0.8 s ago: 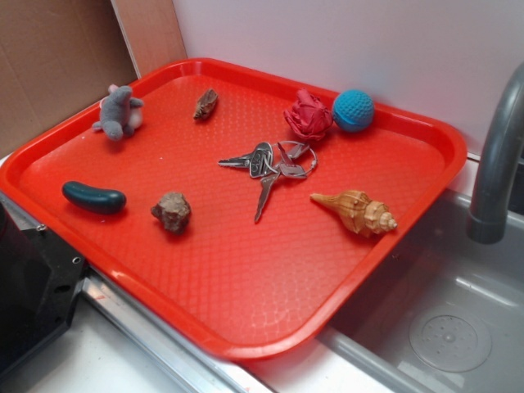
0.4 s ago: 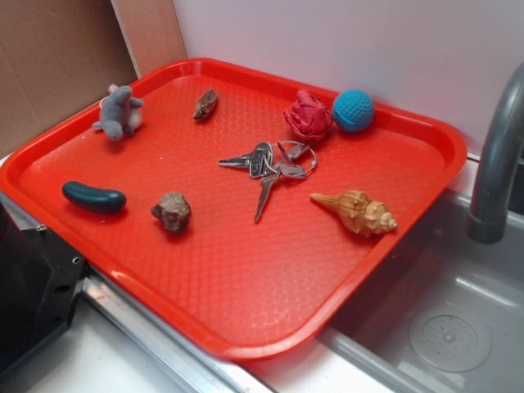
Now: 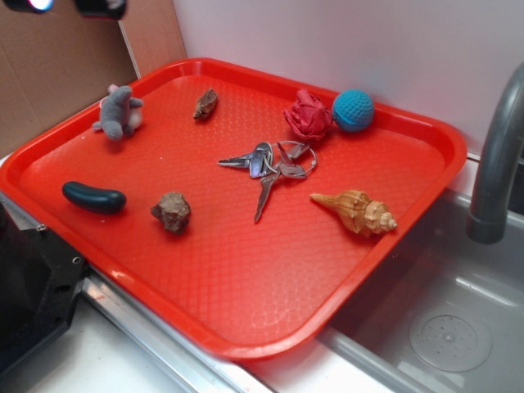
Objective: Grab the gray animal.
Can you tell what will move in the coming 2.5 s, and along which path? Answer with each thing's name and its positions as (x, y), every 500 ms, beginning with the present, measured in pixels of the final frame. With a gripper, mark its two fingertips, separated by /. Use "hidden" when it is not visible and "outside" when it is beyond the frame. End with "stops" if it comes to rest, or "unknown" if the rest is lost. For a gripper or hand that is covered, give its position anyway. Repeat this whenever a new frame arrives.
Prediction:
gray plush animal: (118, 112) (116, 114) (114, 116) (107, 121) (49, 117) hidden
robot's right gripper: (50, 15)/(106, 18) (77, 50)/(137, 41) (79, 88)/(134, 73) (81, 132)/(132, 124) (42, 130)/(74, 127) outside

